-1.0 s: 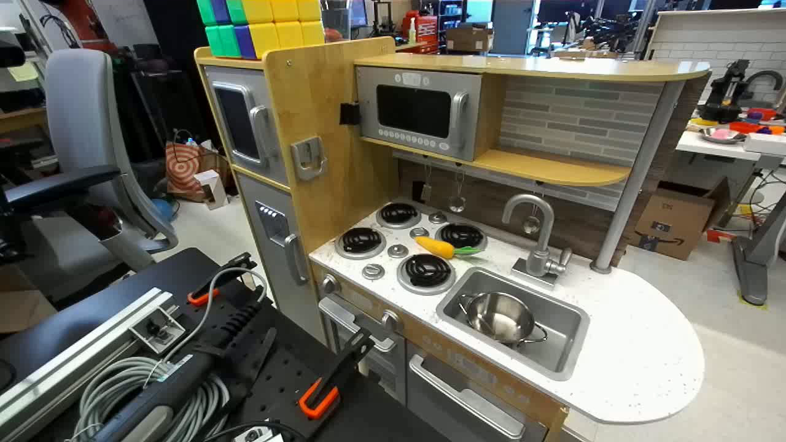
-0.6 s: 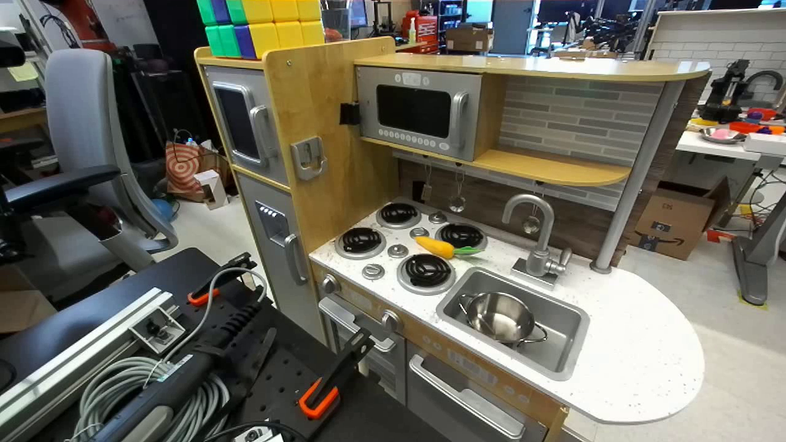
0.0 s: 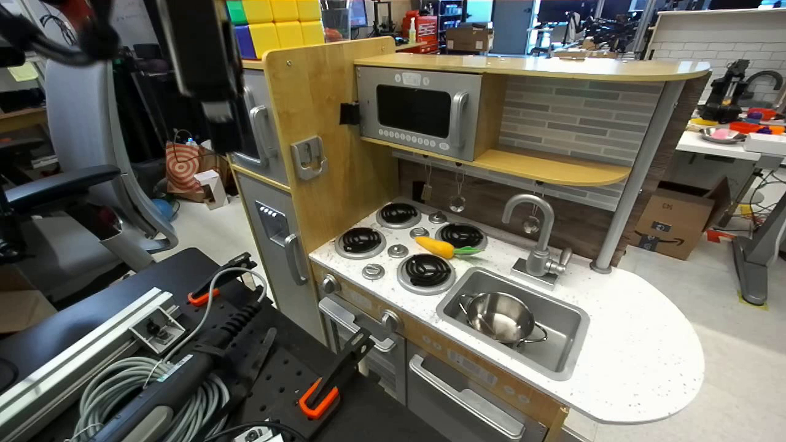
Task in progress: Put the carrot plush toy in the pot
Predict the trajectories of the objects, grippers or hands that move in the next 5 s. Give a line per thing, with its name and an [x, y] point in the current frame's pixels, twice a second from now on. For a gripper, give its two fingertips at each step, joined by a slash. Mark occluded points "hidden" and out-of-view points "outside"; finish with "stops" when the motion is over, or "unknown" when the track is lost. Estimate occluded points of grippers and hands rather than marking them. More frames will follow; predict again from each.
gripper: [229, 150]/[238, 135] [335, 226]/[349, 192] [361, 227]/[373, 193] [377, 224]/[394, 184] [458, 236]/[482, 196] [430, 258]/[464, 233] [430, 245]/[463, 225] [427, 247]/[463, 230] [421, 236]/[457, 225] [428, 243]/[463, 229] [433, 248]/[464, 228]

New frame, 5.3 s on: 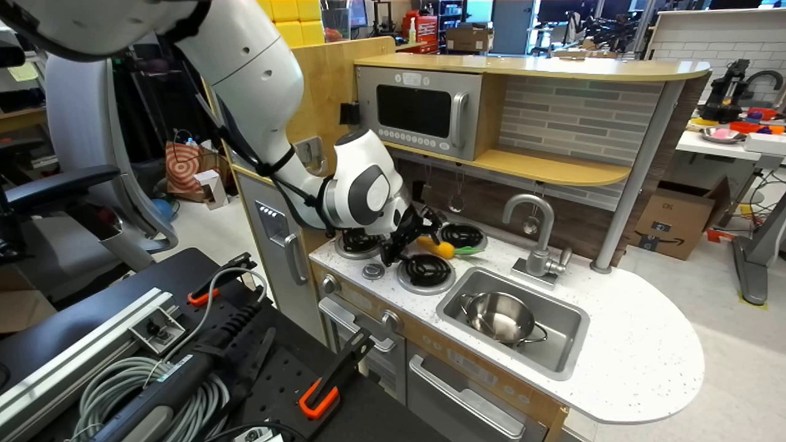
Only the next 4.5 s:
orange carrot plush toy: [441, 248] [441, 248] [441, 248] [441, 248] [441, 248] [438, 246] [446, 252] [467, 253] [488, 286] [514, 308]
gripper: [409, 265]/[436, 243] [405, 262]/[428, 237] [415, 254]/[438, 228] [445, 256]/[470, 229] [450, 258]/[469, 239] [459, 247]/[464, 243] [468, 252]/[468, 252] [486, 249]/[486, 249] [502, 287]/[503, 287] [534, 317]/[535, 317]

